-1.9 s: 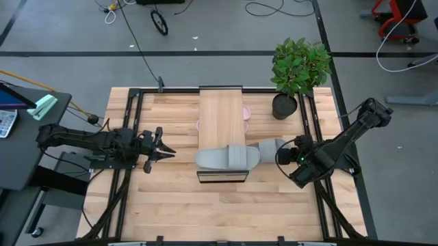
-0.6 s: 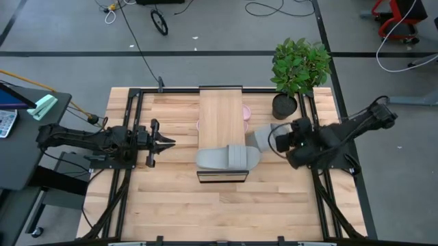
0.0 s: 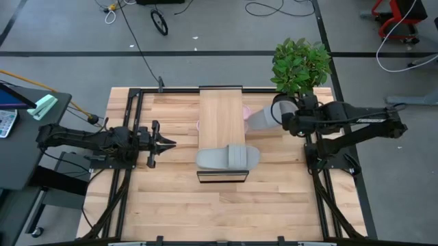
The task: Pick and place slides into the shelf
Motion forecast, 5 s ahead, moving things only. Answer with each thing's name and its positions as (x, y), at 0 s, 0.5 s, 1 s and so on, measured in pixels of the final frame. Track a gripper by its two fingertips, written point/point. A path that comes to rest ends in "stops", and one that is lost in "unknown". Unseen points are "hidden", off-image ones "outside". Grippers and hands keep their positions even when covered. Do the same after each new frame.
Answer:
grey slide sandal: (271, 115) (264, 113) (258, 110) (251, 108) (239, 120) (233, 124) (231, 123) (229, 122) (227, 122) (223, 125) (224, 127)
robot's left gripper: (176, 143)/(176, 146) (177, 145)/(177, 147) (177, 145)/(177, 147) (177, 145)/(177, 147) (176, 142)/(175, 145) (175, 133)/(175, 136) stops
robot's right gripper: (296, 112)/(297, 112) (294, 110)/(295, 110) (293, 104)/(294, 103) (280, 108)/(281, 108) (266, 122)/(267, 122) (265, 124)/(266, 124) (257, 119)/(258, 118) (257, 116)/(258, 116) (252, 117)/(252, 117) (249, 120)/(249, 119) (248, 122)/(249, 121)

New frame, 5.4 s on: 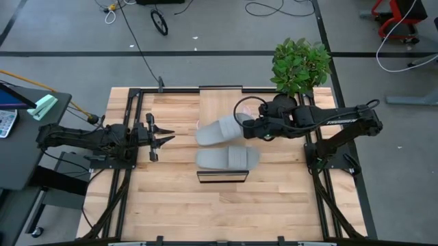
robot's right gripper: (253, 124)/(253, 124) (255, 128)/(256, 128) (255, 132)/(256, 132) (255, 132)/(256, 132) (255, 133)/(255, 132) (254, 133)/(255, 133) (254, 134)/(255, 134) (253, 134)/(257, 133) (255, 135)/(259, 134) (264, 135)/(268, 134) (277, 149)/(281, 148)

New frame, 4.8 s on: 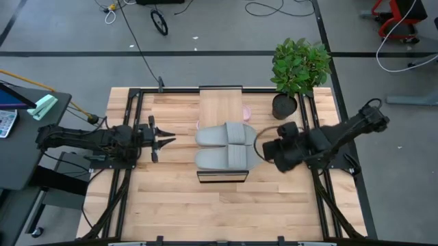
robot's left gripper: (176, 135)/(176, 139) (175, 134)/(175, 138) (172, 121)/(173, 123) (177, 116)/(179, 118) (179, 112)/(181, 114) (183, 119)/(186, 121) (188, 122)/(191, 125) (192, 122)/(193, 125) stops
robot's right gripper: (272, 142)/(277, 141) (285, 156)/(289, 155) (291, 144)/(295, 142) (291, 140)/(294, 139) (287, 145)/(290, 144) (285, 147)/(288, 146) (284, 142)/(287, 140) (285, 144)/(288, 142) (281, 148)/(283, 147) (280, 152)/(282, 151) (280, 153)/(281, 152)

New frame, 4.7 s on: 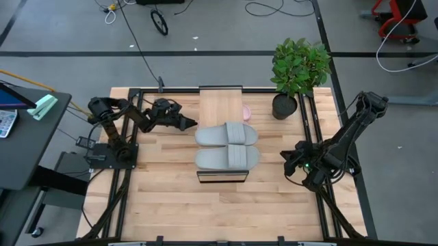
pink slide sandal: (222, 126) (222, 126) hidden hidden hidden (201, 137) (185, 129) (176, 118) (170, 109) (171, 99) (180, 101)
robot's left gripper: (194, 123)/(197, 125) (193, 124)/(197, 126) (195, 126)/(199, 128) (195, 126)/(198, 128) (196, 131)/(196, 131) (183, 122)/(183, 123) (170, 114)/(170, 114) (158, 101)/(158, 101) (148, 90)/(148, 91) (146, 78)/(146, 78) (158, 78)/(158, 79)

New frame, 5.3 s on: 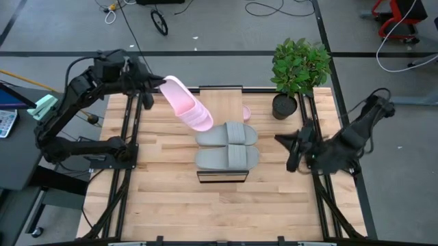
pink slide sandal: (186, 104) (189, 113) (192, 122) (195, 126) (195, 128) (197, 125) (198, 121) (203, 97) (214, 87) (227, 94) (233, 97)
robot's left gripper: (165, 80)/(165, 81) (172, 91)/(172, 91) (178, 94)/(178, 95) (185, 100)/(185, 100) (185, 100)/(185, 100) (186, 98)/(186, 99) (186, 97)/(186, 98) (180, 82)/(181, 87) (173, 74)/(174, 77) stops
robot's right gripper: (274, 138)/(275, 136) (250, 110)/(252, 105) (207, 99)/(209, 91) (194, 99)/(196, 90) (193, 104)/(194, 95) (191, 105)/(192, 97) (190, 100)/(191, 97) (195, 78)/(196, 75) (216, 73)/(219, 70) (231, 81)/(234, 79) (260, 88)/(261, 88)

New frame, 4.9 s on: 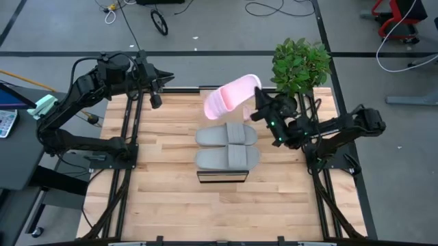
pink slide sandal: (232, 96) (235, 97) (235, 102) (234, 102) (232, 99) (229, 96) (223, 93) (218, 94) stops
robot's right gripper: (257, 86)/(258, 86) (260, 90)/(261, 90) (260, 96)/(261, 97) (259, 98)/(259, 99) (259, 96)/(259, 97) (253, 89)/(254, 90) (248, 86)/(249, 87) (241, 85)/(243, 86) (238, 86)/(241, 88) (236, 87)/(241, 89) (236, 91)/(241, 93)

